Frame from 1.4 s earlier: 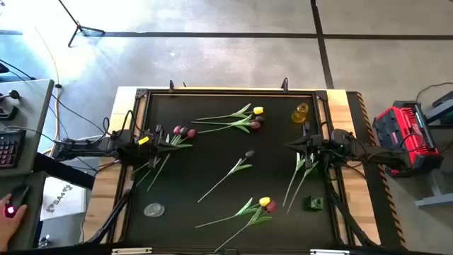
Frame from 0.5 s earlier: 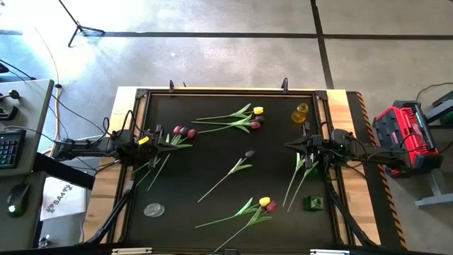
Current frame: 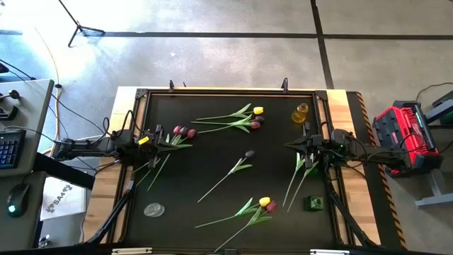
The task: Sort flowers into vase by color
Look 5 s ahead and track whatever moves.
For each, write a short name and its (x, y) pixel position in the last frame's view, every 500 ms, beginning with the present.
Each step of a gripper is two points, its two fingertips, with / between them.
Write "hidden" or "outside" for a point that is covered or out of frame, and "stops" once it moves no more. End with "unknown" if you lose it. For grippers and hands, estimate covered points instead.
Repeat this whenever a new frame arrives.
yellow tulip: (297, 171) (297, 171) (297, 171) (297, 171) (297, 171) (297, 171) (297, 171) (297, 171) (297, 171) (296, 168) (289, 148)
left gripper: (180, 147)/(180, 149) (179, 145)/(179, 147) (179, 143)/(179, 144) (178, 140)/(178, 142) (178, 129)/(179, 136) (183, 129)/(185, 137) (186, 131)/(188, 139) stops
right gripper: (284, 146)/(284, 145) (287, 138)/(287, 137) (290, 130)/(291, 129) (293, 123)/(294, 121) (294, 130)/(296, 125) (292, 138)/(294, 129) (295, 145)/(298, 136) (296, 152)/(303, 146) (296, 155)/(305, 152) (294, 152)/(298, 151) (286, 137)/(289, 137)

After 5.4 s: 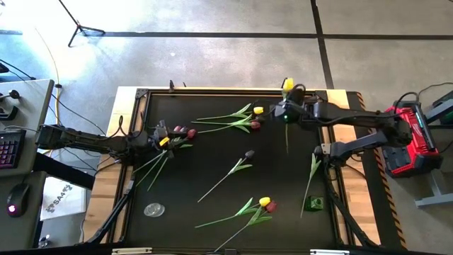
yellow tulip: (287, 110) (291, 128) (295, 146) (303, 164) (311, 173) (313, 176) (313, 177) stops
right gripper: (285, 111)/(288, 110) (290, 129)/(292, 128) (294, 147)/(295, 145) (300, 163)/(301, 161) (310, 172)/(310, 170) (311, 176)/(311, 174) (313, 179)/(313, 176) (314, 183)/(314, 178) (315, 187)/(316, 178) (309, 166)/(311, 153) (296, 140)/(301, 121)

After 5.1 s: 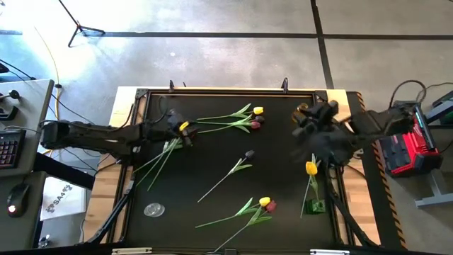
yellow tulip: (235, 114) (235, 114) (235, 114) (235, 113) (235, 108) (237, 102) (235, 109) (233, 113) (229, 117) (214, 117) (203, 113)
left gripper: (197, 130)/(197, 137) (209, 122)/(209, 129) (217, 116)/(217, 124) (219, 115)/(219, 120) (219, 113)/(219, 115) (224, 111)/(225, 113) (228, 118)/(228, 120) (226, 123)/(226, 125) (222, 127)/(222, 129) (208, 126)/(208, 128) (201, 124)/(202, 126)
right gripper: (293, 135)/(299, 114) (284, 127)/(293, 111) (279, 125)/(290, 112) (279, 127)/(290, 115) (277, 128)/(288, 116) (267, 134)/(279, 122) (257, 134)/(269, 124) (251, 129)/(263, 119) (230, 138)/(242, 128) (212, 132)/(224, 124) (203, 124)/(210, 116)

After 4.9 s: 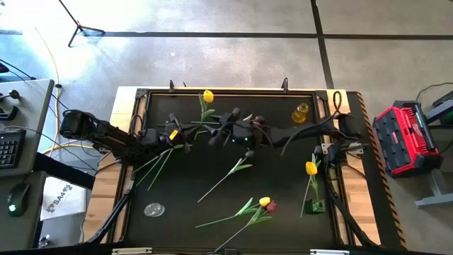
yellow tulip: (202, 113) (203, 113) (217, 113) (229, 124) (268, 124) (297, 130) (302, 145) (300, 152) (305, 164) (312, 178) (319, 191)
right gripper: (203, 125)/(211, 115) (201, 120)/(204, 118) (215, 117)/(217, 115) (227, 123)/(229, 122) (266, 126)/(269, 124) (299, 136)/(301, 134) (304, 151)/(305, 149) (299, 162)/(300, 160) (304, 173)/(304, 171) (311, 185)/(311, 183) (318, 197)/(319, 195)

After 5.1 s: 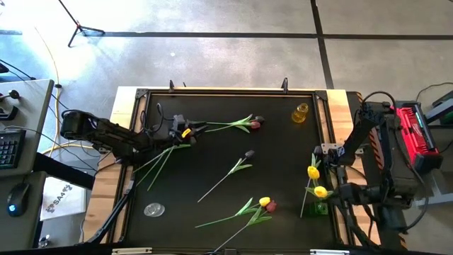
left gripper: (207, 123)/(209, 127) (208, 124)/(211, 129) (210, 130)/(211, 135) (210, 130)/(212, 136) (209, 130)/(210, 135) (209, 130)/(210, 135) (209, 130)/(210, 135) (209, 130)/(210, 135) (214, 134)/(214, 141) (220, 145)/(219, 152) (228, 167)/(225, 175)
right gripper: (320, 200)/(320, 198) (319, 204)/(319, 202) (321, 203)/(322, 193) (324, 206)/(328, 193) (321, 206)/(331, 195) (316, 205)/(328, 195) (313, 203)/(327, 194) (312, 200)/(326, 192) (309, 199)/(324, 191) (306, 200)/(320, 190) (303, 200)/(311, 186)

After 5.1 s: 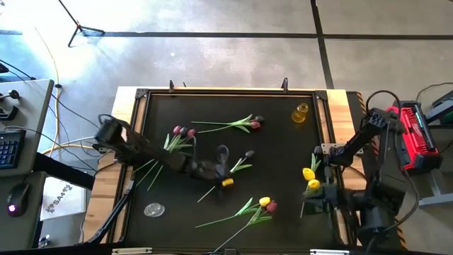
yellow tulip: (240, 212) (240, 212) (240, 212) (239, 210) (246, 201) (257, 188) (269, 175) (273, 174) (272, 182) stops
left gripper: (229, 174)/(226, 183) (226, 207)/(222, 217) (224, 212)/(221, 223) (222, 214)/(221, 218) (230, 206)/(230, 208) (243, 194)/(244, 196) (257, 181)/(258, 183) (263, 179)/(264, 181) (264, 185)/(264, 188) stops
right gripper: (301, 198)/(306, 184) (299, 183)/(305, 179) (296, 193)/(299, 190) (296, 194)/(299, 191) (296, 191)/(300, 189) (297, 185)/(302, 183) (298, 179)/(303, 177) (298, 178)/(305, 174) (297, 180)/(307, 172) (293, 181)/(306, 171) (285, 182)/(298, 171)

